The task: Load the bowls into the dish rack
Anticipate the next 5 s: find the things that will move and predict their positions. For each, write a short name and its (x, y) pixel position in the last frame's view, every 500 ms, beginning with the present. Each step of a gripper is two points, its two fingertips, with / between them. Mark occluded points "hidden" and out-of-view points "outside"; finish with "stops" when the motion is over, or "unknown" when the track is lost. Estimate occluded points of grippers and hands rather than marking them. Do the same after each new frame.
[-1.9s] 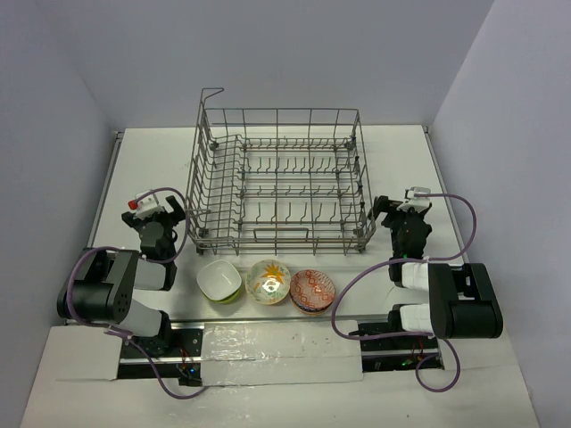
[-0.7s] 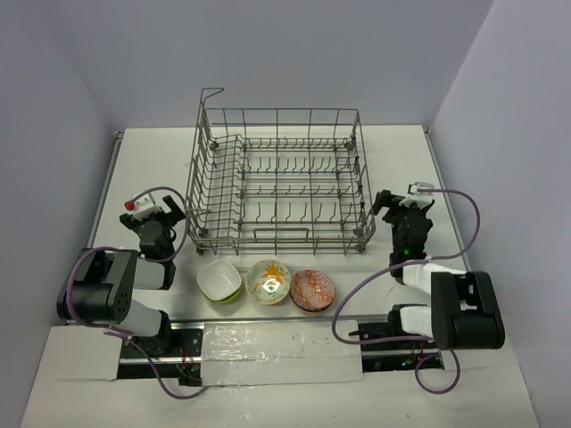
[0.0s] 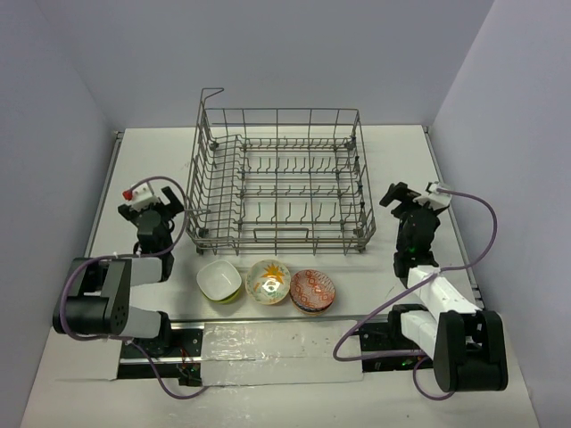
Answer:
left gripper: (120, 209)/(166, 188) (98, 207)/(139, 173) (83, 186)/(114, 136) (99, 179)/(138, 136) (111, 165)/(144, 119) (158, 188)/(175, 147) (150, 189)/(166, 146) (161, 192)/(175, 158) (180, 199)/(192, 176) (188, 203)/(199, 187) (181, 202)/(193, 189)
right gripper: (381, 204)/(393, 214) (385, 194)/(397, 205) (385, 184)/(399, 195) (362, 182)/(378, 189) (341, 188)/(360, 193) (324, 195)/(345, 198) (295, 236)/(314, 231) (263, 273)/(280, 264) (243, 291)/(259, 280) (234, 299)/(248, 287) (232, 307)/(245, 294)

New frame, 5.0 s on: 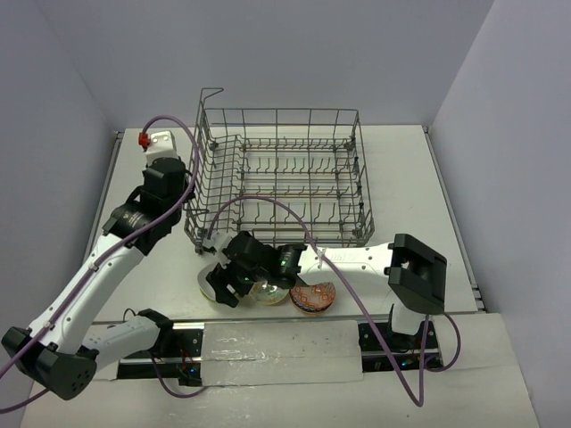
blue zigzag bowl with red interior: (312, 289) (312, 289) (312, 289) (312, 289) (312, 289) (312, 289) (312, 289) (312, 289) (310, 288) (309, 288) (297, 287)
left gripper: (180, 202)/(192, 188) (191, 206)/(202, 194) (192, 211)/(203, 205) (192, 216)/(204, 214) stops
right gripper: (232, 307)/(244, 294) (233, 308)/(245, 295) (244, 302)/(258, 290) (267, 305)/(280, 294) (278, 307)/(290, 297) (292, 311)/(302, 301) (299, 312)/(309, 303) (305, 313)/(314, 305) (309, 312)/(313, 307) (302, 305)/(305, 302) (287, 303)/(291, 299)

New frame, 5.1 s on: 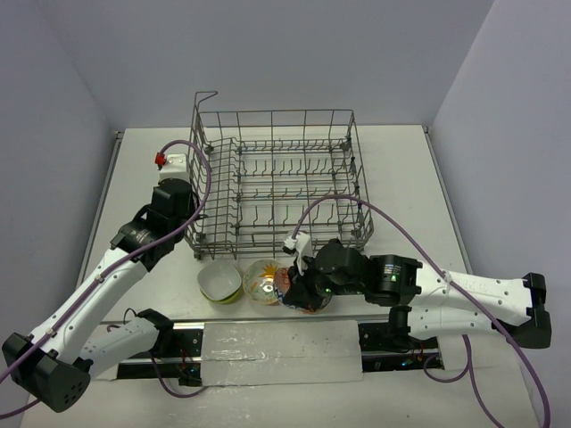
blue zigzag bowl with red interior: (294, 287) (249, 239) (267, 141) (251, 140) (244, 137) (246, 144) (248, 146) (251, 151) (255, 157) (258, 158) (259, 156)
left gripper: (193, 218)/(202, 217) (193, 218)/(202, 217) (193, 218)/(202, 217) (194, 218)/(203, 217) (194, 218)/(203, 217) (194, 218)/(203, 217) (196, 218)/(204, 217) (198, 219)/(205, 217) (200, 219)/(207, 217) (202, 219)/(209, 217) (205, 219)/(212, 217)
right gripper: (283, 302)/(286, 299) (244, 256)/(248, 253) (258, 143)/(262, 140) (250, 134)/(252, 131) (245, 130)/(248, 128) (247, 137)/(250, 134) (250, 139)/(252, 136) (248, 140)/(259, 145) (246, 142)/(267, 157) (257, 140)/(281, 154) (273, 137)/(296, 148)

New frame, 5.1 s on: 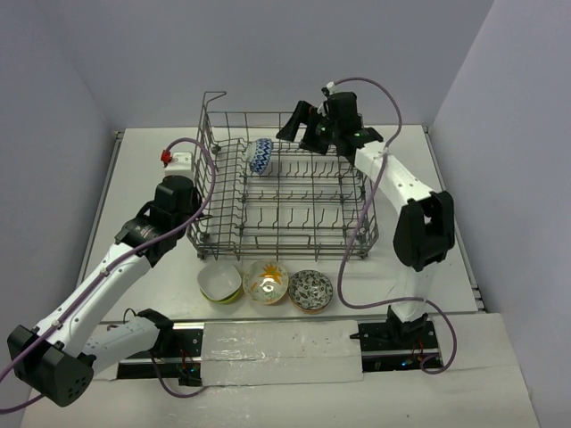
pink bowl with black floral interior: (310, 291) (310, 291) (310, 291) (310, 291) hidden (312, 291) (310, 291) (300, 268) (294, 196) (308, 144) (295, 131)
right gripper: (277, 136)/(300, 146) (299, 190)/(326, 192) (319, 278)/(340, 273) (312, 322)/(325, 311) (307, 320)/(318, 311) (309, 314)/(315, 308) (306, 311)/(309, 307) (293, 283)/(297, 279) (289, 211)/(292, 208) (304, 143)/(307, 141) (300, 126)/(303, 124)

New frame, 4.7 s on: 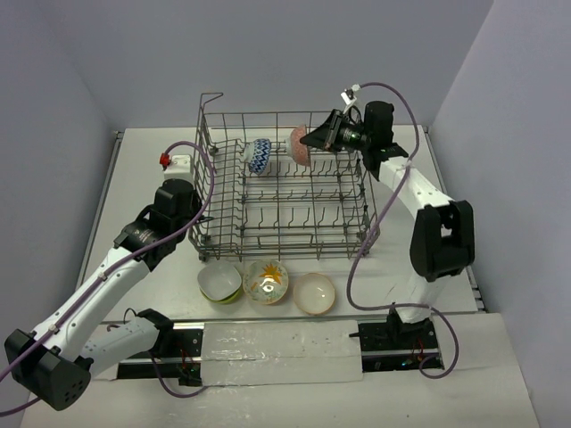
pink bowl with black floral interior: (299, 145) (294, 124) (292, 135) (293, 142) (292, 141) (290, 141) (287, 143) (287, 145) (291, 147) (294, 151) (296, 154)
right gripper: (300, 141)/(302, 138) (301, 120)/(303, 117) (299, 130)/(301, 127) (297, 136)/(300, 134) (296, 136)/(299, 133) (294, 136)/(297, 133) (291, 137)/(294, 134) (291, 140)/(294, 137) (291, 142)/(297, 142) (291, 146)/(305, 153) (291, 146)/(310, 157)

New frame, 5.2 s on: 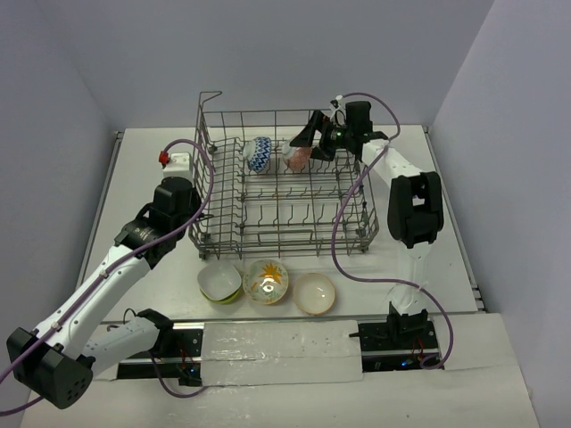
cream bowl with dark stripes: (314, 293) (314, 293) (314, 293) (314, 293) (314, 293) (314, 293) (313, 295) (305, 300) (283, 273) (292, 171) (319, 140)
right gripper: (290, 144)/(310, 157) (309, 137)/(333, 147) (283, 195)/(309, 192) (303, 292)/(321, 283) (302, 324)/(314, 313) (301, 330)/(310, 318) (302, 326)/(308, 320) (294, 321)/(298, 317) (279, 290)/(283, 286) (281, 180)/(284, 177) (316, 139)/(318, 136)

